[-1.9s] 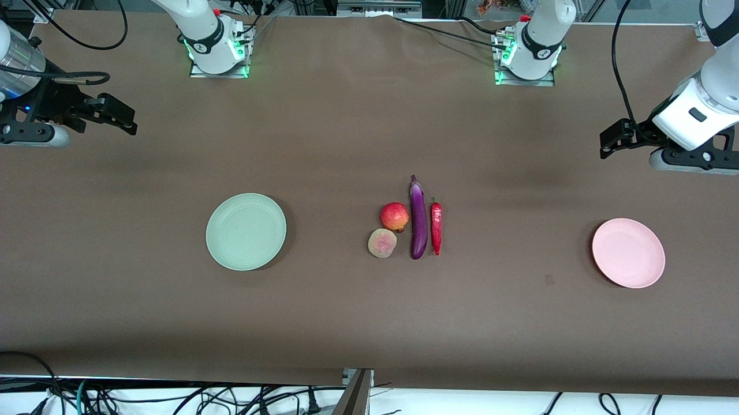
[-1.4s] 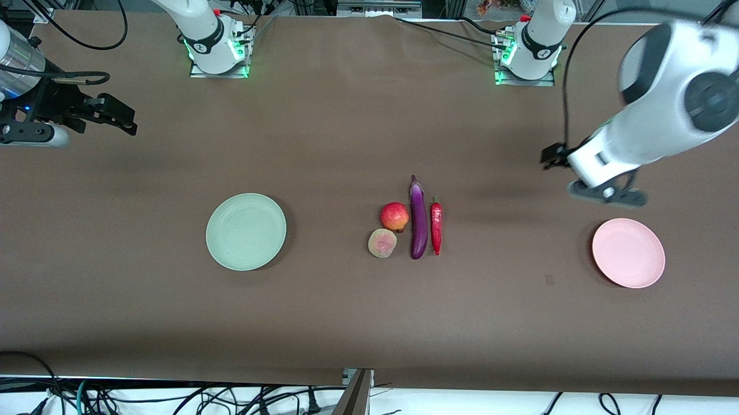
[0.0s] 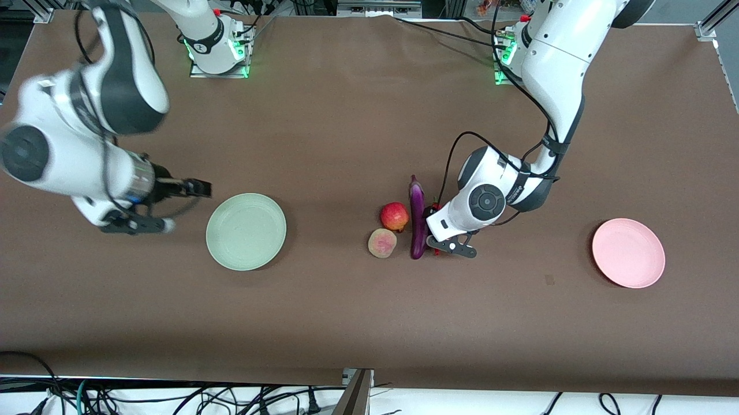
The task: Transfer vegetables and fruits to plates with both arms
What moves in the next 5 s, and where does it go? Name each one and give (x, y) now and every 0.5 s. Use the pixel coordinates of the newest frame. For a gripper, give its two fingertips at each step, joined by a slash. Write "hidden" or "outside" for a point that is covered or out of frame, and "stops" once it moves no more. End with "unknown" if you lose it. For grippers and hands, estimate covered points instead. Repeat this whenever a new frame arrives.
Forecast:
red pomegranate: (395, 217) (395, 217) (395, 217) (395, 217) (395, 217) (378, 220) (346, 226) (302, 230) (253, 227) (244, 224) hidden
red chili pepper: (436, 227) (435, 228) hidden hidden (626, 266) (628, 267) (631, 268) hidden (635, 269) stops
robot's left gripper: (430, 219)/(459, 228) (433, 223)/(447, 227) (458, 218)/(466, 221) (552, 232)/(560, 237) (604, 246)/(611, 253) (633, 258)/(640, 265) (628, 259)/(648, 278) (587, 247)/(613, 276) (496, 231)/(524, 252) (416, 224)/(447, 230) (402, 225)/(431, 226)
robot's right gripper: (170, 194)/(207, 194) (250, 210)/(285, 211) (329, 218)/(359, 227) (370, 219)/(397, 229) (379, 216)/(406, 226) (382, 217)/(406, 226) (355, 220)/(381, 229) (280, 233)/(309, 238) (237, 230)/(265, 233) (226, 230)/(257, 235) (265, 225)/(296, 235)

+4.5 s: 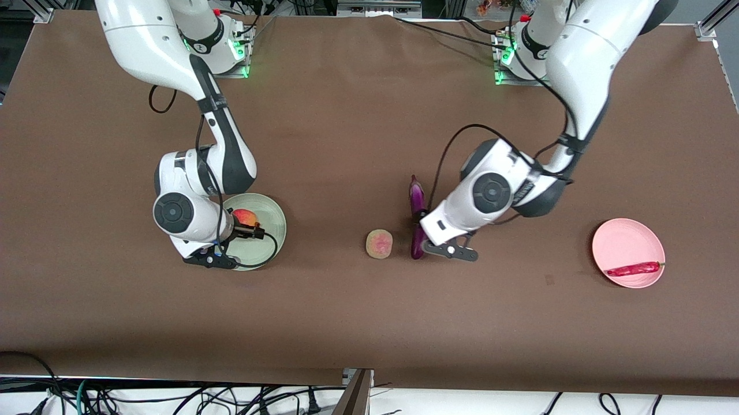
pale pink peach: (379, 243) (379, 243) (379, 243) (379, 243) (379, 243) (379, 243) (379, 243) (363, 245) (319, 251) (264, 241) (250, 237)
purple eggplant: (418, 219) (418, 219) (421, 217) (476, 207) (538, 204) hidden hidden (632, 228) stops
robot's left gripper: (419, 224)/(450, 232) (402, 225)/(431, 226) (416, 226)/(431, 226) (461, 222)/(475, 221) (529, 221)/(544, 223) (602, 228)/(618, 234) (631, 231)/(645, 236) (622, 235)/(635, 239) (616, 235)/(641, 244) (619, 240)/(652, 253) (609, 217)/(648, 233)
robot's right gripper: (225, 230)/(256, 235) (262, 225)/(292, 235) (313, 234)/(343, 243) (349, 232)/(380, 238) (368, 241)/(398, 242) (367, 240)/(397, 239) (368, 242)/(393, 241) (361, 242)/(387, 241) (303, 249)/(332, 247) (246, 242)/(274, 239) (239, 234)/(265, 232)

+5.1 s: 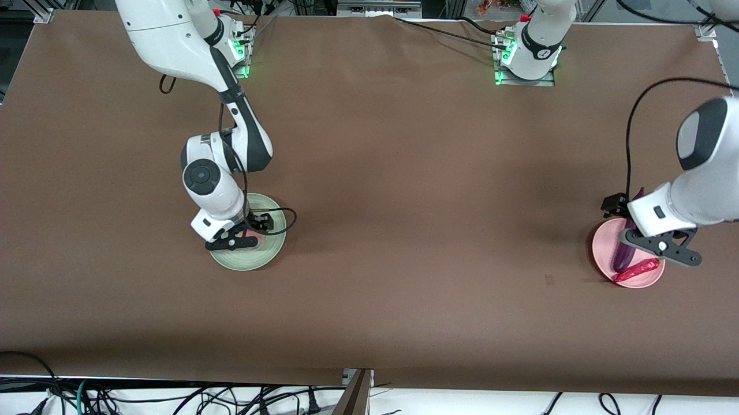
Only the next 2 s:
robot's left gripper: (607, 214)/(648, 229) (605, 178)/(655, 186) (617, 155)/(665, 159) (597, 157)/(645, 163) (604, 163)/(652, 168)
robot's right gripper: (237, 234)/(264, 232) (231, 222)/(263, 221) (187, 195)/(223, 191) (117, 141)/(160, 136) (102, 134)/(147, 130)

